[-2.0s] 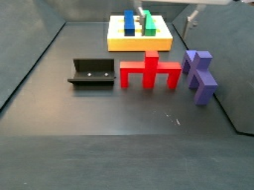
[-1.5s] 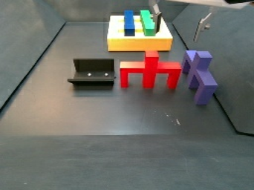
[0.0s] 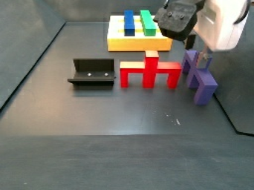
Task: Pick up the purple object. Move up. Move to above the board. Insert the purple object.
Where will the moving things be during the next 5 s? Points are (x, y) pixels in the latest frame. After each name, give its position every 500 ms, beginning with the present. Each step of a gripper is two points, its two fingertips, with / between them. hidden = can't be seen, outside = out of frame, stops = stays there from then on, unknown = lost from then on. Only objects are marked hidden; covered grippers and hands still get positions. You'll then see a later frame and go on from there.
purple three-legged block: (199, 76) (199, 76) (199, 76) (199, 75) (198, 74) (197, 73) (199, 73) (204, 60) (217, 29) (229, 4) hidden
gripper: (188, 48)/(199, 66) (197, 50)/(207, 68) (195, 51)/(206, 68) (197, 57)/(202, 64) (195, 54)/(200, 61) (195, 54)/(201, 62) (197, 54)/(202, 62) (200, 45)/(206, 52) (219, 0)/(228, 6) outside outside

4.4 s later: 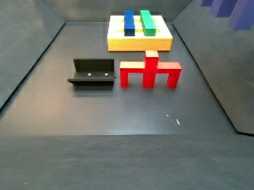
purple three-legged block: (229, 4) hidden hidden hidden hidden hidden hidden (137, 1) stops

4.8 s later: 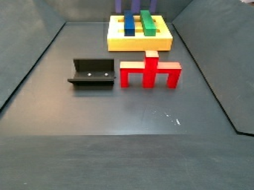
purple three-legged block: (136, 1) (139, 2) (139, 3) (139, 5) (138, 7) (137, 10) stops

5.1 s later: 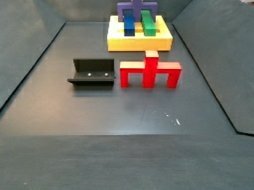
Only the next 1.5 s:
purple three-legged block: (137, 10) (138, 10) (137, 12) (137, 15)
gripper: outside outside (132, 1)/(141, 1) (132, 6)/(141, 6)

